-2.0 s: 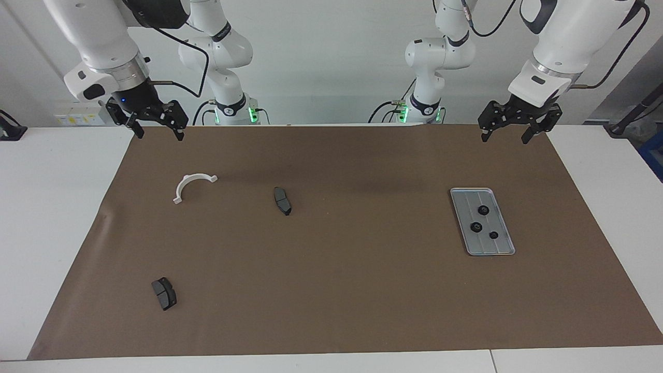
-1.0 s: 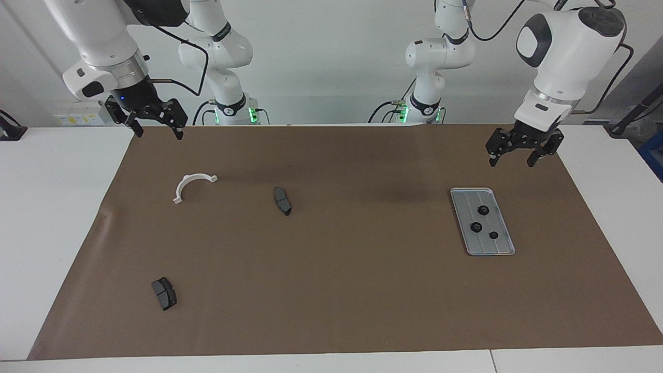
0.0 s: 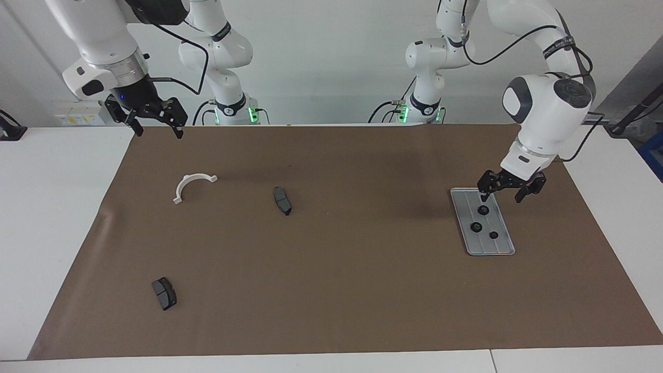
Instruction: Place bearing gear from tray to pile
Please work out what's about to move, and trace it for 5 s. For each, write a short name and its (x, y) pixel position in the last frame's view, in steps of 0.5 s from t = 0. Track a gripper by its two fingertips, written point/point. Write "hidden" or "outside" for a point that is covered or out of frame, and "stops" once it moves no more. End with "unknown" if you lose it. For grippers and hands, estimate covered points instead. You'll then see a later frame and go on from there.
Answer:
black bearing gear: (483, 209) (483, 209) (483, 209) (483, 209) (483, 209) (483, 209) (483, 209) (481, 210) (470, 212) (425, 209) (376, 199)
robot's left gripper: (481, 207)/(512, 207) (481, 215)/(510, 215) (474, 214)/(500, 215) (475, 215)/(495, 216) (478, 213)/(498, 214) (476, 212)/(495, 213) (478, 213)/(491, 214) (479, 213)/(489, 214) (476, 216)/(487, 216) (421, 212)/(431, 211) (372, 201)/(382, 199)

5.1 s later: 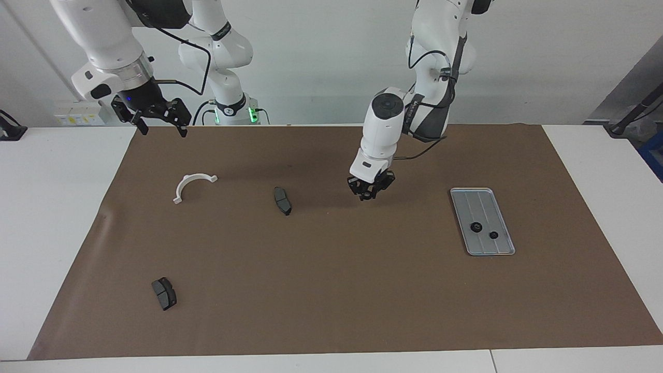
black bearing gear: (366, 197) (352, 195) (350, 203) stops
robot's left gripper: (362, 199)/(372, 198) (348, 196)/(358, 195) (347, 205)/(357, 204) (343, 208)/(358, 206) (369, 212)/(388, 209) (454, 224)/(474, 223) (473, 227)/(492, 227) (475, 229)/(492, 228) (471, 231)/(487, 229) stops
robot's right gripper: (146, 132)/(182, 134) (147, 132)/(183, 134) (147, 132)/(183, 134) (148, 132)/(184, 134) (148, 136)/(184, 138) (182, 148)/(218, 148) (241, 167)/(274, 167) (300, 185)/(331, 184) (331, 196)/(359, 194) (337, 205)/(364, 203) (335, 207)/(362, 205)

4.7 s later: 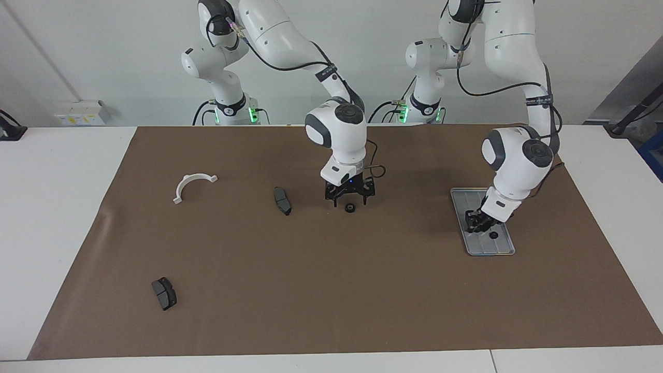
black bearing gear: (350, 208) (350, 208) (350, 208) (350, 208) (349, 208) (345, 208) (323, 206) (305, 206) (257, 220) (206, 234) (197, 244)
black bearing gear: (476, 227) (476, 227) (476, 227) (470, 229) (427, 226) (396, 224) (373, 222) (362, 221) (353, 221) stops
robot's left gripper: (472, 231)/(485, 230) (473, 232)/(483, 231) (476, 232)/(486, 231) (452, 231)/(463, 229) (416, 227)/(426, 224) (394, 226)/(404, 224) (369, 224)/(380, 223) (352, 221)/(363, 220) (344, 221)/(360, 220) (369, 232)/(390, 229) (445, 246)/(467, 243)
robot's right gripper: (336, 206)/(363, 204) (335, 207)/(361, 205) (338, 208)/(358, 207) (340, 209)/(356, 208) (343, 210)/(353, 209) (342, 210)/(352, 210) (320, 207)/(331, 206) (275, 214)/(287, 213) (223, 228)/(235, 227) (185, 241)/(197, 240) (190, 247)/(202, 245)

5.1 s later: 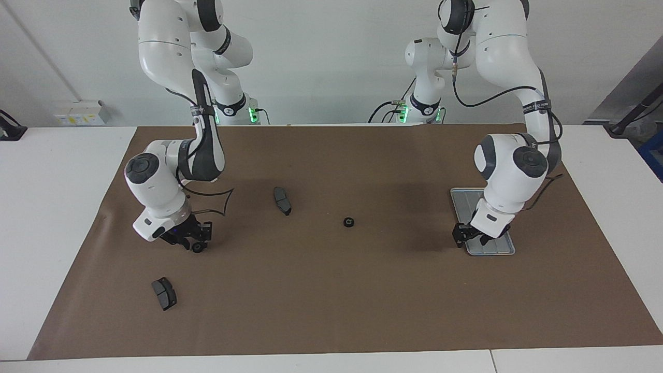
small black bearing gear: hidden (493, 235) (493, 235) (493, 235) (493, 235) (493, 235) (493, 235) (493, 237) (483, 238) (437, 235) (407, 232)
robot's left gripper: (460, 246)/(482, 243) (486, 240)/(508, 241) (484, 236)/(504, 236) (485, 234)/(500, 235) (487, 236)/(501, 236) (488, 236)/(501, 236) (490, 237)/(499, 237) (491, 237)/(498, 237) (487, 240)/(495, 240) (427, 236)/(435, 235) (407, 233)/(414, 232)
robot's right gripper: (189, 247)/(204, 245) (183, 246)/(213, 243) (224, 229)/(255, 226) (285, 209)/(315, 207) (321, 204)/(350, 202) (333, 220)/(361, 217) (332, 223)/(359, 220) (337, 224)/(358, 221) (340, 225)/(358, 223) (343, 226)/(354, 225) (342, 226)/(352, 225)

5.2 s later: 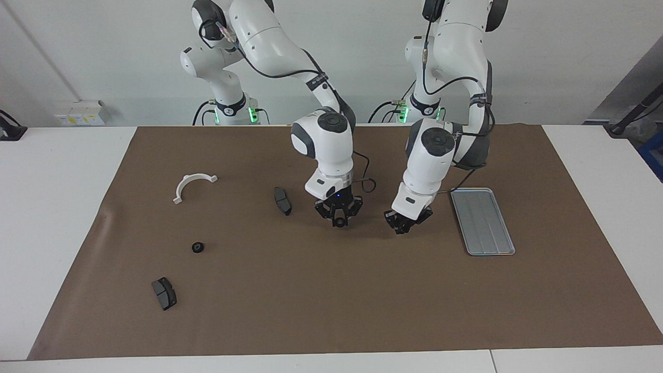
black bearing gear: (340, 223) (303, 221) (267, 220) (221, 219) (209, 216) stops
small black bearing gear: (400, 231) (381, 224) (361, 218) (351, 222) stops
robot's left gripper: (398, 232)/(405, 231) (375, 226)/(383, 225) (354, 217)/(362, 216) (353, 218)/(368, 217) (421, 218)/(438, 217) (489, 200)/(512, 200) (504, 173)/(539, 175) (508, 151)/(545, 152) stops
robot's right gripper: (335, 225)/(345, 224) (293, 222)/(305, 222) (245, 224)/(257, 224) (212, 221)/(223, 220) (205, 215)/(216, 213) (196, 213)/(225, 210) (206, 213)/(236, 210) (248, 204)/(279, 202) (294, 202)/(325, 202) (328, 208)/(357, 207) (336, 220)/(364, 218)

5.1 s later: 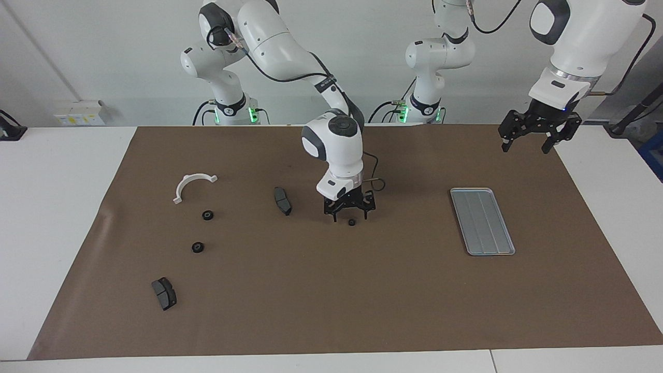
small black bearing gear: (351, 222) (351, 222) (351, 222) (351, 222) (351, 222) (351, 222) (351, 222) (350, 222) (345, 223) (302, 225) (259, 227)
robot's right gripper: (336, 221)/(364, 218) (341, 221)/(363, 219) (343, 225)/(363, 222) (343, 225)/(361, 223) (343, 225)/(361, 223) (341, 224)/(359, 221) (344, 223)/(355, 222) (346, 222)/(354, 221) (335, 223)/(343, 223) (285, 222)/(293, 222) (235, 229)/(243, 229)

